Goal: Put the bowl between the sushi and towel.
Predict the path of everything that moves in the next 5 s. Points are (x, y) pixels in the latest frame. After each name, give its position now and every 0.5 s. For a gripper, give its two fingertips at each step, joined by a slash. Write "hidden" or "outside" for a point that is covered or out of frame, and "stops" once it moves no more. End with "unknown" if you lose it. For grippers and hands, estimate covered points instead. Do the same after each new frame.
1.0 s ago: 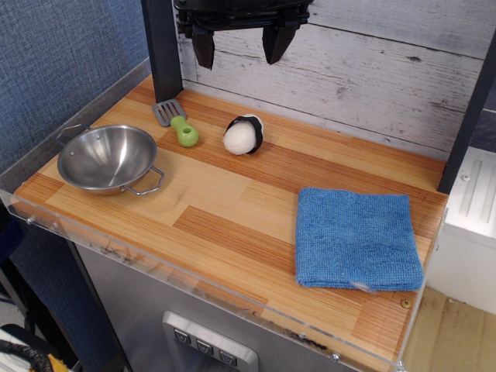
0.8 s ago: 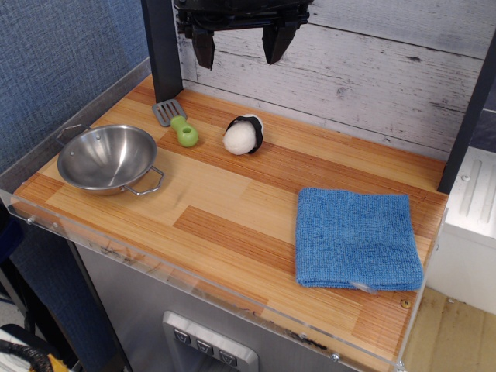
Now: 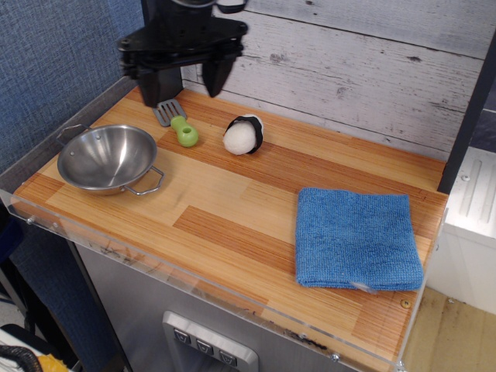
steel bowl with handles: (108, 159) (106, 159) (104, 160) (103, 160) (85, 168) (84, 166) (109, 120) (184, 90) (236, 111) (279, 133) (288, 153)
black robot gripper: (151, 107)/(213, 96) (140, 130)/(197, 121) (129, 153)/(180, 146) (118, 177)/(164, 172) (119, 180)/(142, 177) (126, 170)/(140, 167) (150, 119)/(165, 116) (227, 90)/(241, 88) (276, 116)/(290, 116) (316, 142)/(331, 144) (325, 168)/(339, 170)

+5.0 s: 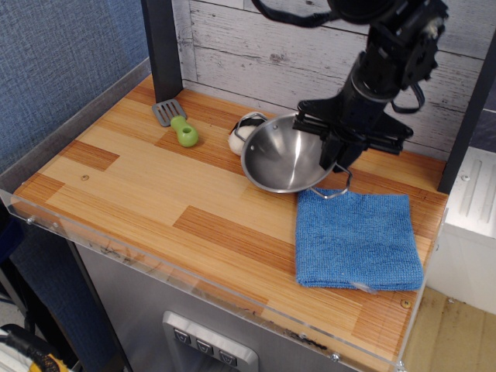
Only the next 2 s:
steel bowl with handles: (288, 153) (295, 163) stops
blue folded towel: (357, 240) (355, 245) (354, 246) (352, 249) (351, 250)
black robot gripper: (325, 168)/(339, 170) (323, 188)/(348, 192) (301, 189)/(357, 198) (283, 158)/(343, 166) (260, 99)/(328, 103)

